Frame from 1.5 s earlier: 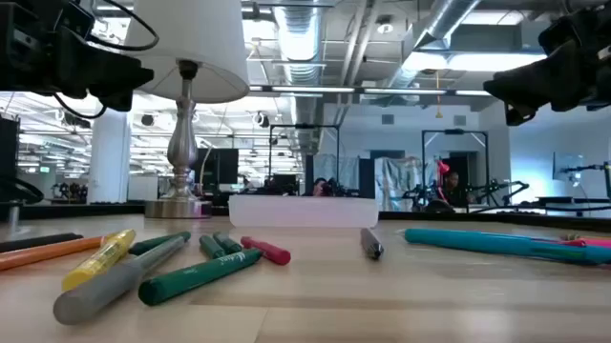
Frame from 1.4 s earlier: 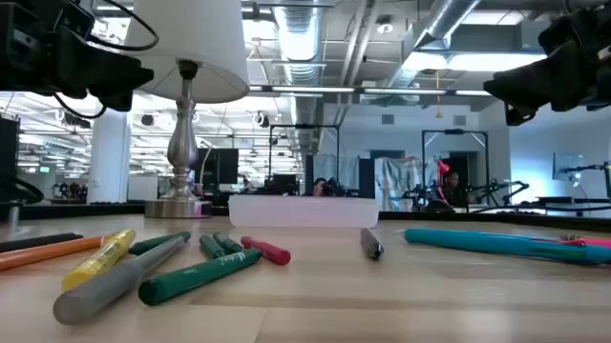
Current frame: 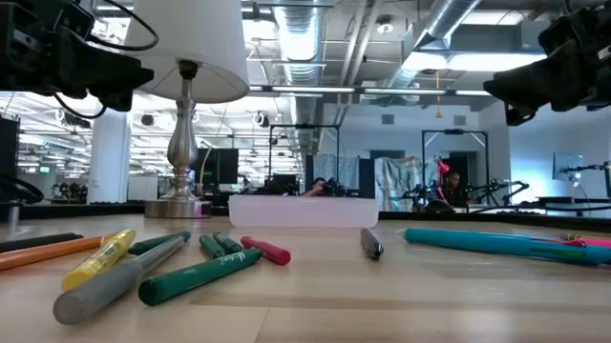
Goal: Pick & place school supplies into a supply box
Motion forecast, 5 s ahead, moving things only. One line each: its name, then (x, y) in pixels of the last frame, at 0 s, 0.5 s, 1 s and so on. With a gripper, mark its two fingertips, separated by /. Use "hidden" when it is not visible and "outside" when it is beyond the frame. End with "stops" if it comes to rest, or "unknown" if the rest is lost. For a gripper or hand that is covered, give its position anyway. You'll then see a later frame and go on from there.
robot's left gripper: (154, 77)/(142, 69) (154, 77)/(142, 69) (153, 77)/(142, 69) (153, 77)/(141, 69) (153, 77)/(141, 68) (153, 77)/(141, 67) (153, 80)/(142, 65) (158, 81)/(149, 73) (159, 82)/(149, 75) (152, 85)/(141, 71) (148, 68)/(135, 54)
robot's right gripper: (494, 80)/(485, 87) (494, 80)/(485, 87) (494, 80)/(485, 87) (494, 80)/(485, 87) (494, 79)/(485, 86) (494, 77)/(485, 85) (493, 78)/(485, 86) (493, 75)/(484, 82) (504, 50)/(493, 57) (507, 55)/(495, 61) (506, 49)/(494, 55)

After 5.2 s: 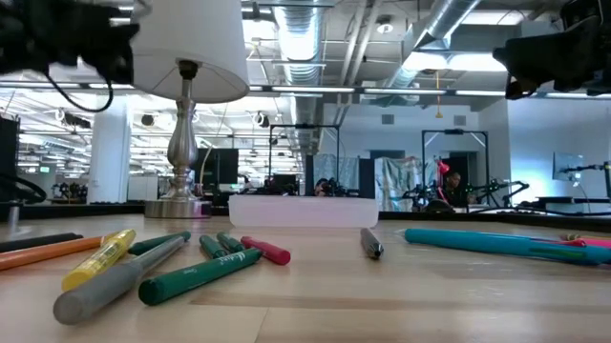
robot's left gripper: (138, 16)/(120, 2) outside outside (106, 39)/(89, 30) (2, 160)/outside outside outside outside outside outside outside
robot's right gripper: (506, 44)/(494, 51) (494, 28)/(486, 34) outside outside outside outside outside outside outside outside outside

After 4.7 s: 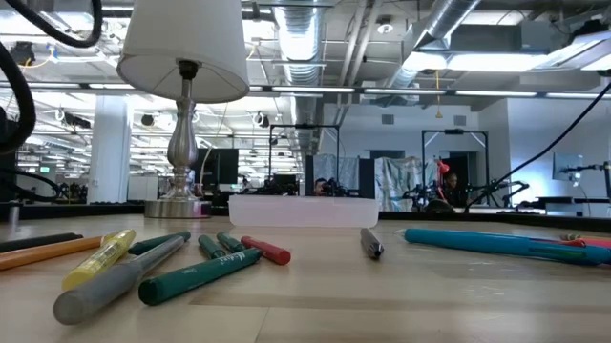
red pen: hidden hidden hidden hidden (31, 160) (120, 167) (269, 178) (273, 202) (277, 221) stops
robot's left gripper: outside outside outside outside outside (206, 168)/(205, 169) (277, 177)/(277, 177) (281, 174)/(281, 177) (277, 145)/(275, 147) (254, 115)/(249, 117) (225, 115)/(218, 117)
robot's right gripper: outside outside outside outside outside outside outside (443, 7)/(433, 15) (467, 49)/(462, 57) (549, 144)/(549, 147) outside

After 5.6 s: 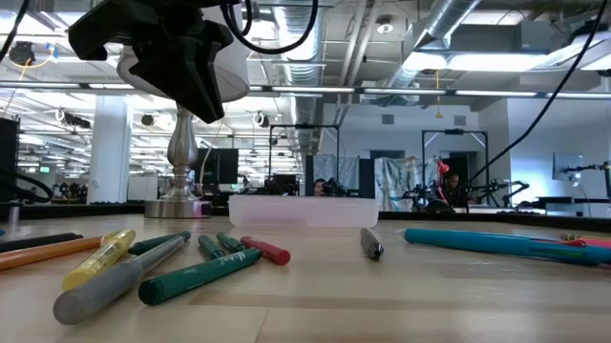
slim dark pen: hidden hidden hidden hidden hidden hidden (579, 155) (407, 146) (330, 138) (310, 172) hidden
yellow pencil with eraser: (588, 239) (588, 239) (588, 239) (582, 240) stops
robot's left gripper: (221, 117)/(215, 120) (221, 118)/(215, 120) (220, 118)/(214, 121) (219, 119)/(213, 121) (219, 119)/(213, 121) (219, 119)/(213, 121) (219, 119)/(213, 121) (187, 114)/(180, 117) (134, 73)/(123, 76) (131, 63)/(121, 67) (123, 68)/(112, 71)
robot's right gripper: outside outside outside outside outside outside (578, 157)/(578, 157) (378, 142)/(378, 142) (319, 132)/(319, 132) (308, 180)/(308, 180) (307, 182)/(310, 181)

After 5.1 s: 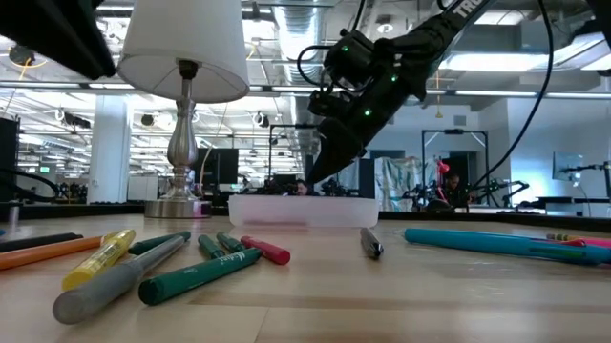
black pen: (36, 243) (36, 243) (36, 243) (36, 243) (36, 243) (36, 243) (36, 249) (36, 257) (36, 259) (89, 258) (90, 259)
orange pencil with eraser: (46, 252) (46, 252) (46, 252) (46, 252) (46, 252) (46, 252) (48, 267) (52, 286) (52, 290) (144, 276) (144, 276)
yellow marker: (100, 261) (100, 261) (100, 261) (100, 261) (100, 261) (100, 261) (102, 261) (104, 261) (103, 261) (147, 254) (147, 254)
gray pen: (117, 280) (117, 280) (117, 280) (117, 280) (117, 280) (117, 280) (122, 280) (128, 279) (122, 279) (224, 270) (223, 270)
green crayon: (199, 276) (199, 276) (199, 276) (199, 276) (199, 276) (199, 276) (199, 276) (199, 276) (199, 276) (275, 277) (313, 273)
red crayon: (265, 251) (265, 251) (265, 251) (265, 251) (265, 251) (265, 251) (265, 251) (265, 251) (265, 251) (268, 250) (285, 249)
robot's left gripper: (112, 74)/(99, 76) outside outside outside outside outside outside outside outside outside outside
robot's right gripper: (307, 179)/(310, 178) (330, 118)/(326, 120) (379, 59)/(366, 66) (402, 39)/(384, 49) (402, 40)/(383, 49) (400, 38)/(382, 47) (401, 38)/(383, 48) (402, 40)/(384, 50) (406, 41)/(387, 52) (427, 41)/(405, 52) (410, 80)/(398, 82)

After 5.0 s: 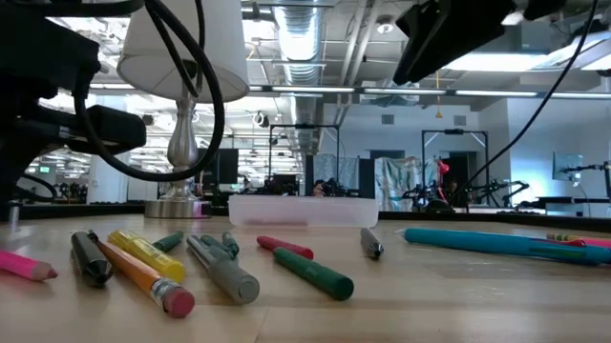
pink colored pencil: (21, 266) (116, 205) (212, 144) (295, 153) (304, 177) (305, 219) stops
red crayon: (285, 249) (305, 248) (326, 247) (333, 247) stops
robot's left gripper: outside (30, 204)/(26, 205) (184, 150)/(182, 151) (279, 160)/(279, 160) (289, 176)/(290, 176) (284, 179)/(286, 181) (283, 157)/(282, 158) (236, 169)/(233, 171) (224, 108)/(221, 111) (189, 64)/(185, 69) (189, 65)/(184, 69)
robot's right gripper: (410, 80)/(398, 82) (414, 96)/(406, 95) (424, 108)/(422, 105) (433, 109)/(434, 106) (445, 104)/(443, 101) (454, 107)/(454, 103) (506, 101)/(504, 101) (596, 141)/(595, 142) outside (596, 216)/(603, 215) outside

